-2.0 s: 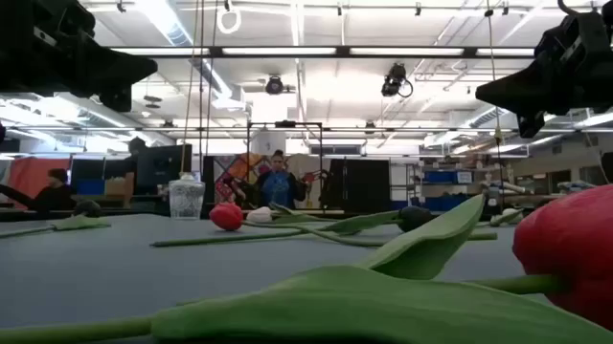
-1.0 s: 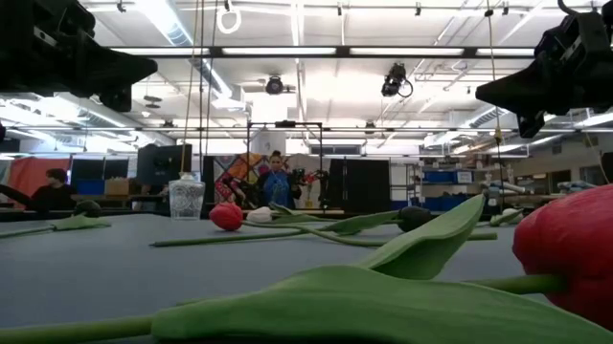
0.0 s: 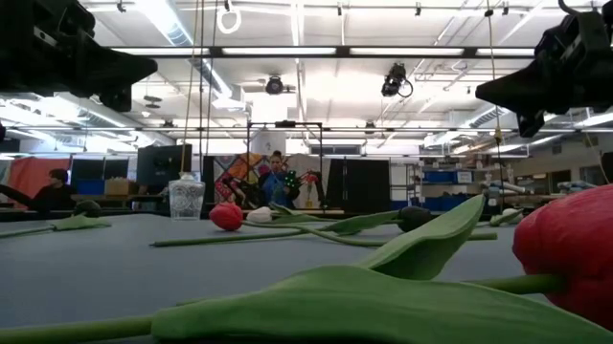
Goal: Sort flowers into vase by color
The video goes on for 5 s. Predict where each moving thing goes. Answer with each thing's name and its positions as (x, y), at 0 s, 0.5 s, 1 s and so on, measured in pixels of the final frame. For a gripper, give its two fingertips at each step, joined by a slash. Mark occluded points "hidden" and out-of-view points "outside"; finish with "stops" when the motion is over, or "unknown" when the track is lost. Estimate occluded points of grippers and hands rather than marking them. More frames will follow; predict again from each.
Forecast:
white tulip with green stem: (501, 219) (501, 219) (501, 219) (501, 219) (501, 219) (501, 219) (501, 219) (495, 215) (486, 209) (399, 158) (334, 69)
robot's left gripper: (155, 67)/(154, 66) outside (160, 40)/(160, 38) (174, 77)/(174, 75) (173, 94)/(173, 92) (171, 103)/(171, 101) (171, 105)/(171, 104) (170, 109)/(170, 108) (171, 110)/(174, 98) (179, 76)/(181, 55) (243, 48)/(248, 27)
robot's right gripper: (476, 92)/(475, 96) (475, 73)/(474, 78) (471, 88)/(472, 93) (445, 82)/(451, 91) (453, 119)/(472, 124) (464, 188)/(485, 188) (487, 215)/(506, 214) (493, 230)/(508, 231) (475, 220)/(476, 220) (377, 151)/(378, 152) (325, 51)/(325, 52)

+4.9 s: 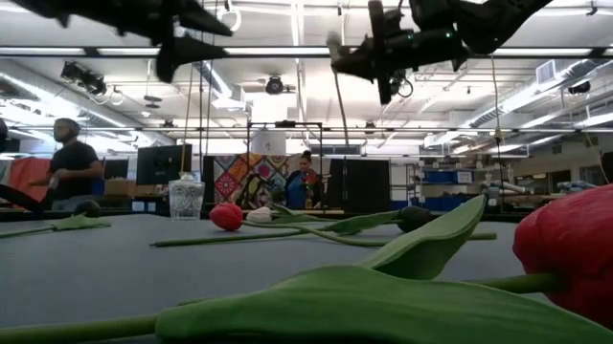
white tulip with green stem: (338, 78) (321, 40) (320, 40) (318, 41) (301, 45) (292, 48) (293, 48) (292, 48) (255, 49) (218, 50) (200, 72)
robot's left gripper: (229, 53)/(234, 33) (292, 17)/outside outside outside outside outside outside outside (270, 32)/(270, 32) (218, 51)/(218, 51) (198, 81)/(198, 81)
robot's right gripper: (330, 65)/(330, 66) outside outside outside outside outside outside stops

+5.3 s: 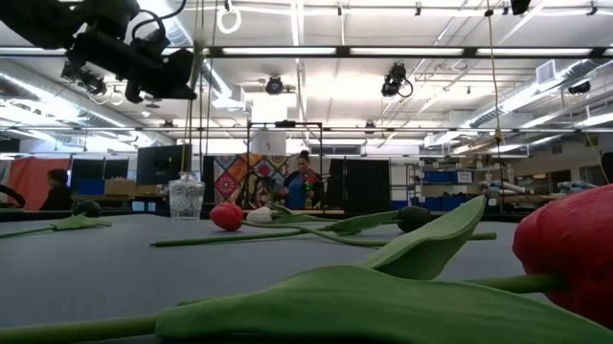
white tulip with green stem: (193, 88) (186, 116) (177, 131) (171, 127) stops
robot's left gripper: (195, 95)/(195, 95) (187, 124)/(187, 124) (176, 134)/(187, 128) (164, 127)/(177, 123) (155, 109)/(165, 108) (172, 94)/(176, 90) (213, 62)/(218, 52) (255, 26)/(259, 9) (293, 1)/outside outside outside

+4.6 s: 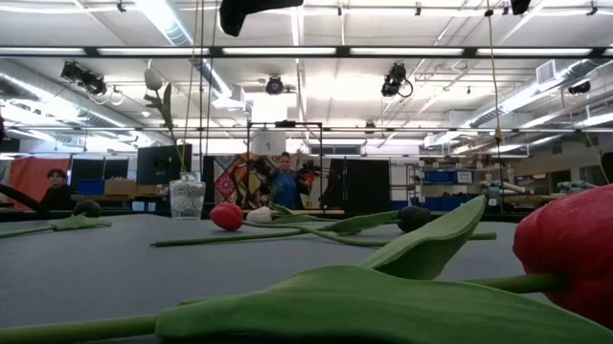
robot's left gripper: outside outside outside (285, 2)/outside (257, 42)/(262, 21) (235, 58)/(239, 40) (210, 56)/(211, 38) (197, 64)/(198, 44) (197, 65)/(198, 45) (197, 66)/(199, 46) (198, 30)/(204, 8)
robot's right gripper: outside outside outside (425, 39)/(431, 51) (455, 104)/(469, 114) (505, 113)/(531, 123) (401, 192)/(424, 203) (349, 202)/(362, 210) (356, 214)/(368, 221) (315, 181)/(327, 192) (303, 122)/(310, 128)

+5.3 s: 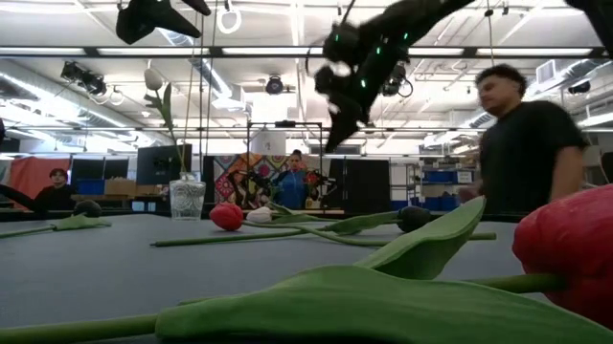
white tulip with green stem: (293, 217) (293, 217) (293, 217) (293, 217) (295, 205) (298, 186) (290, 129) (308, 40) (303, 36) (301, 35) (299, 33)
robot's left gripper: (199, 36)/(208, 15) (210, 40)/(221, 19) (215, 50)/(228, 30) (217, 54)/(230, 37) (216, 55)/(230, 37) (214, 57)/(228, 40) (214, 57)/(227, 41) (237, 42)/(247, 27) (276, 5)/outside outside outside
robot's right gripper: (324, 153)/(327, 153) (335, 201)/(334, 200) (331, 217)/(329, 216) (334, 217)/(332, 216) (341, 229)/(340, 228) (333, 211)/(333, 211) (312, 137)/(312, 137) (309, 54)/(309, 55) (293, 11)/(293, 11) outside outside/(290, 3)

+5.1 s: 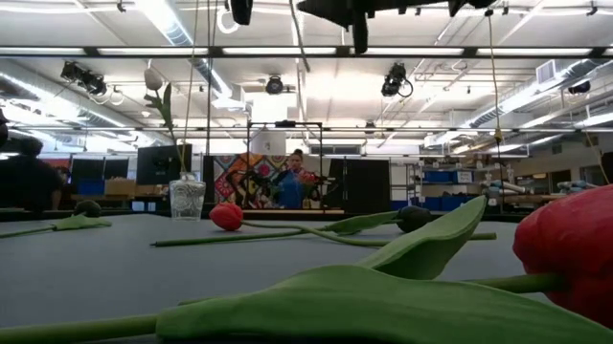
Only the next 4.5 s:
white tulip with green stem: (299, 32) (266, 49) (264, 48) (265, 49) (266, 48) (266, 48) (244, 50) (217, 54) (190, 57) (166, 61)
robot's left gripper: outside outside outside outside outside outside outside outside (204, 3)/(205, 2) (186, 7)/(186, 6)
robot's right gripper: outside/(297, 7) (379, 14)/(382, 24) outside outside outside outside outside stops

